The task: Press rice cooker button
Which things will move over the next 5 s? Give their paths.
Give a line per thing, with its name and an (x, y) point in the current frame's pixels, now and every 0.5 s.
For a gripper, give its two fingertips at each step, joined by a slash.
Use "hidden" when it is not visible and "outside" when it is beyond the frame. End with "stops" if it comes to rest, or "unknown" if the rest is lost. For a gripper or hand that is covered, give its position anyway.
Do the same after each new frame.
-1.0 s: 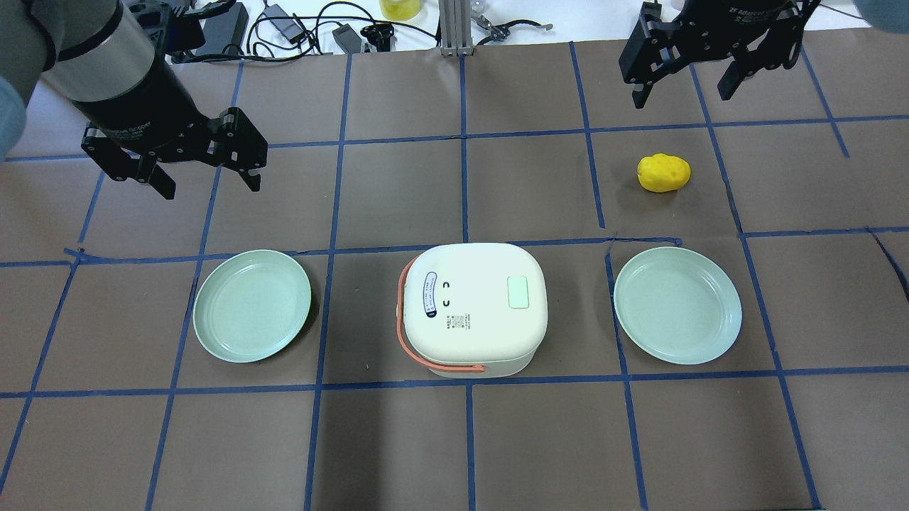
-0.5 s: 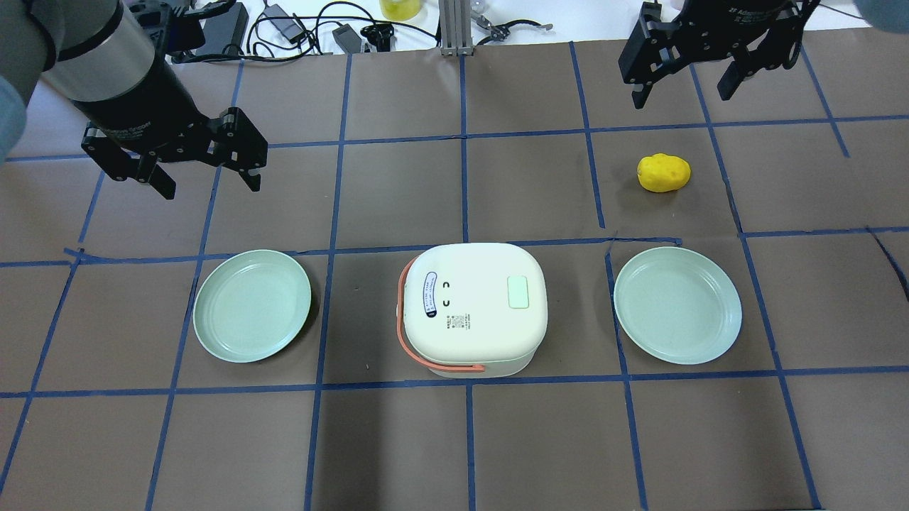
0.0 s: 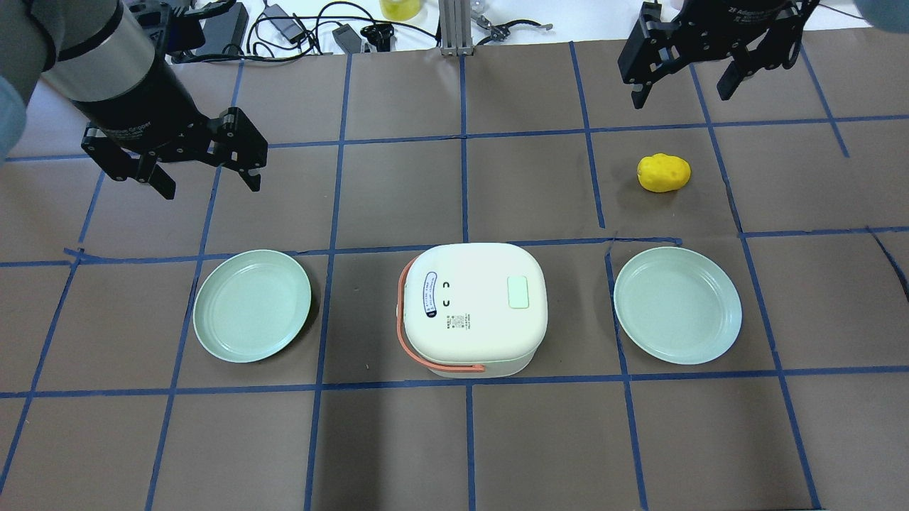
white rice cooker lid: (476, 302) (476, 302) (476, 302) (476, 302) (476, 302) (476, 302) (476, 302) (476, 302) (472, 295) (467, 287) (441, 282)
robot's right gripper: (640, 100)/(719, 93) (639, 101)/(718, 94) (639, 101)/(717, 94) (637, 104)/(716, 97) (612, 134)/(687, 127) (569, 200)/(595, 198) (534, 249)/(534, 249) (515, 287)/(515, 287) (517, 283)/(521, 282) (533, 234)/(585, 227) (602, 139)/(679, 131)

